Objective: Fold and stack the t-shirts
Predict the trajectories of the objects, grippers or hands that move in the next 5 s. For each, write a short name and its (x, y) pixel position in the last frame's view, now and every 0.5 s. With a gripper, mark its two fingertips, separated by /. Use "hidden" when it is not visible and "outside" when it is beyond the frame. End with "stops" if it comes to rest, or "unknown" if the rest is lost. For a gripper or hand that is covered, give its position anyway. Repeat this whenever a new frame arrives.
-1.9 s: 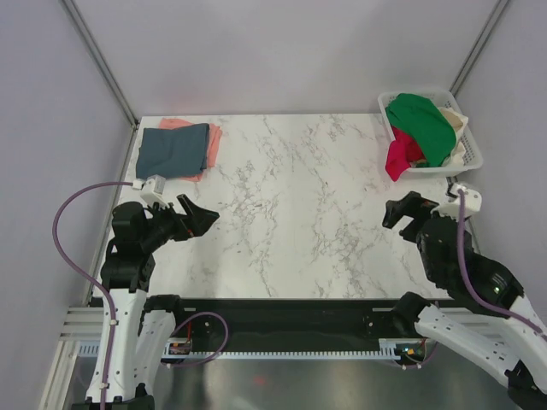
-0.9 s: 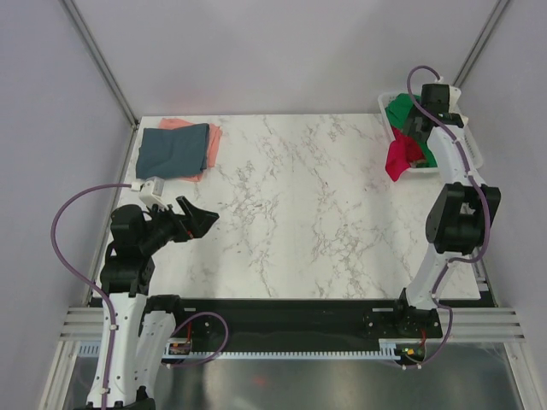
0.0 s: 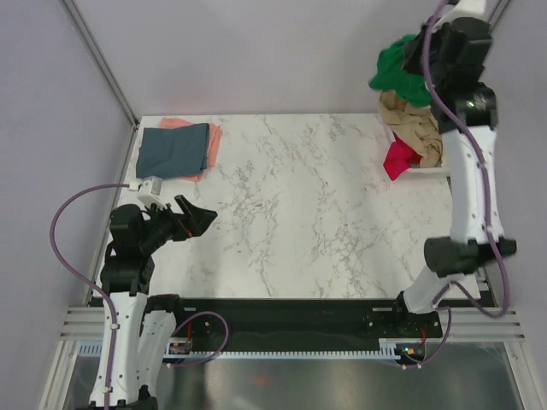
green t-shirt: (409, 73) (331, 211) (328, 232) (327, 234) (327, 234) (333, 226) (307, 232) stops
robot's left gripper: (194, 216)/(215, 213) (194, 217)/(215, 212) (214, 224)/(235, 224) (284, 248)/(308, 257) (317, 253)/(338, 266) (312, 240)/(312, 240) (214, 258)/(236, 252) (230, 254)/(248, 251) (248, 263)/(266, 264) (255, 261)/(258, 261) (247, 252)/(268, 253)
robot's right gripper: (413, 45)/(413, 45) (397, 171)/(425, 184) (392, 202)/(417, 215) (359, 254)/(376, 265) (361, 249)/(379, 261) (361, 247)/(380, 259) (360, 246)/(379, 258) (354, 244)/(373, 254) (347, 241)/(367, 251) (347, 244)/(366, 253) (346, 249)/(366, 258)

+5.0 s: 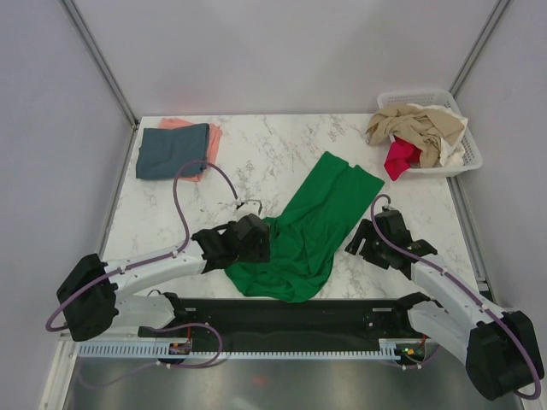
robot's left gripper: (248, 250)/(269, 251) (266, 225)/(282, 228) (270, 228)/(274, 229) (259, 213)/(259, 213) (250, 223)/(250, 223) (242, 225)/(242, 225) (242, 225)/(242, 225) stops
robot's right gripper: (346, 249)/(366, 258) (345, 249)/(364, 258) (345, 251)/(364, 259) (339, 225)/(359, 234) (316, 147)/(334, 152) (341, 162)/(357, 167) (336, 160)/(349, 165) (340, 159)/(353, 164) (335, 158)/(346, 161) (338, 161)/(348, 165) (337, 163)/(345, 166)

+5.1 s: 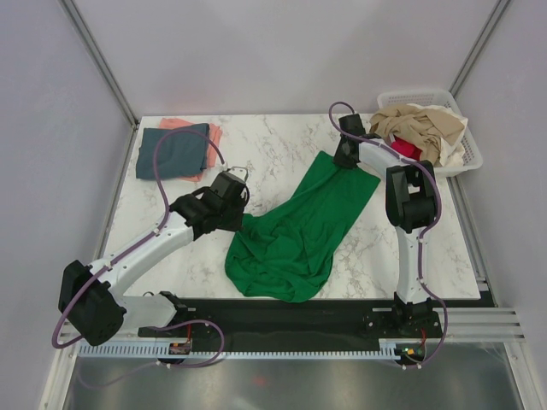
green t-shirt: (301, 231) (300, 228) (295, 207) (333, 222) (322, 247) (310, 213) (278, 205) (279, 206) (280, 207) (283, 212) (283, 211)
robot's left gripper: (238, 222)/(238, 222) (238, 222)/(238, 222) (217, 185)/(217, 185) (161, 187)/(161, 187) (172, 138)/(172, 138) (225, 112)/(244, 132) (224, 148)/(251, 159) (216, 217)/(242, 214) (219, 192)/(242, 186) (230, 185)/(254, 183) (214, 215)/(240, 211)
robot's right gripper: (339, 164)/(343, 165) (339, 165)/(339, 165) (389, 127)/(389, 127) (479, 183)/(479, 183) (545, 148)/(545, 148) (375, 149)/(395, 155) (361, 154)/(387, 163) (284, 151)/(302, 154) (324, 161)/(339, 168) (338, 188)/(354, 199) (348, 167)/(370, 176)

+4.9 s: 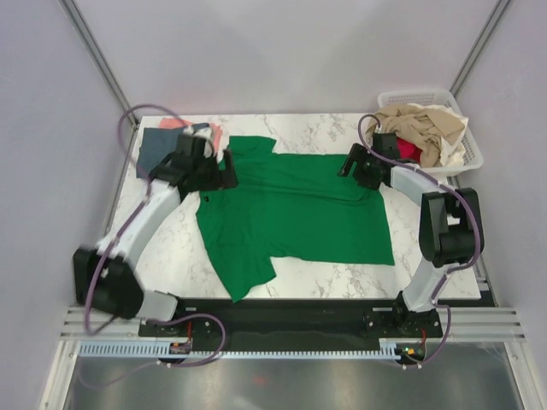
green t-shirt: (283, 211) (283, 211) (283, 211) (283, 211) (287, 209) (288, 208) (289, 210) (294, 213) (295, 204) (294, 200) (294, 197)
robot's left gripper: (211, 186)/(238, 183) (225, 281)/(249, 279) (223, 299)/(241, 295) (239, 298)/(240, 297) (245, 272)/(245, 272) (237, 267)/(237, 267) (236, 263)/(236, 263) (227, 267)/(227, 267) (228, 223)/(228, 223) (231, 200)/(231, 200) (231, 187)/(231, 187)
robot's right gripper: (340, 174)/(359, 183) (365, 196)/(387, 208) (365, 224)/(386, 237) (363, 227)/(385, 240) (365, 247)/(387, 265) (383, 254)/(388, 259) (386, 255)/(386, 255) (396, 251)/(396, 251) (386, 229)/(386, 229) (387, 214)/(387, 214) (391, 214)/(391, 214)

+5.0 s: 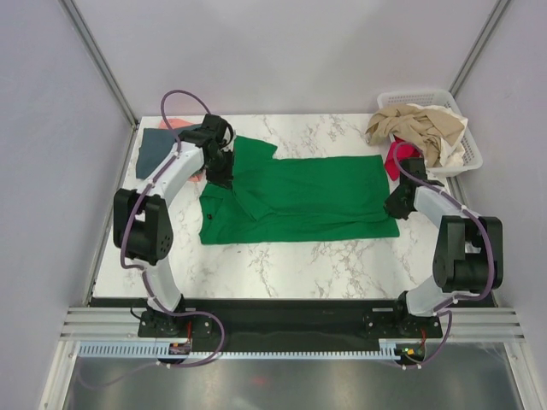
green t-shirt: (294, 196) (294, 196) (294, 196) (294, 197) (295, 200) (298, 214) (299, 218) stops
robot's left gripper: (230, 187)/(230, 187) (205, 176)/(231, 171) (205, 240)/(227, 227) (202, 235)/(221, 221) (213, 226)/(213, 226) (208, 232)/(210, 230) (197, 219)/(218, 205) (215, 156)/(231, 151) (236, 153)/(251, 150) (249, 155)/(249, 155) (241, 149)/(241, 149)
robot's right gripper: (389, 211)/(391, 213) (396, 177)/(416, 196) (380, 226)/(399, 243) (385, 222)/(392, 228) (390, 230)/(390, 230) (399, 245)/(400, 246) (398, 232)/(414, 256) (390, 212)/(409, 230) (374, 204)/(394, 217) (372, 205)/(392, 218) (370, 185)/(390, 194)

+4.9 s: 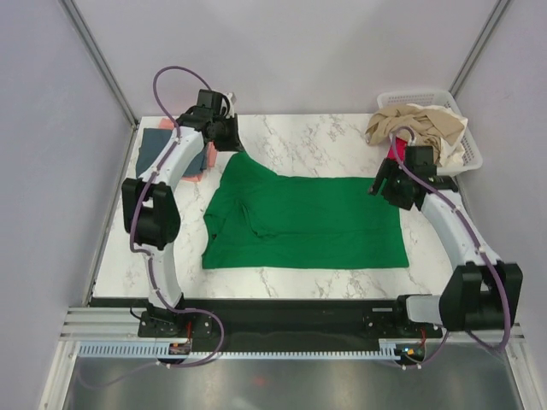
robot's left gripper: (243, 150)/(243, 150) (241, 157)/(241, 157) (234, 158)/(234, 158) (223, 158)/(223, 158) (212, 156)/(212, 156) (214, 156)/(214, 156) (214, 156)/(214, 156) (228, 138)/(228, 138) (247, 142)/(247, 142) (233, 170)/(233, 170) (229, 204)/(229, 204)
robot's right gripper: (370, 191)/(390, 201) (378, 180)/(392, 185) (377, 169)/(390, 174) (373, 170)/(387, 175) (368, 161)/(384, 167) (363, 165)/(374, 169) (367, 167)/(367, 167) (386, 160)/(386, 160) (390, 158)/(390, 158) (396, 179)/(396, 179) (401, 192)/(401, 192)

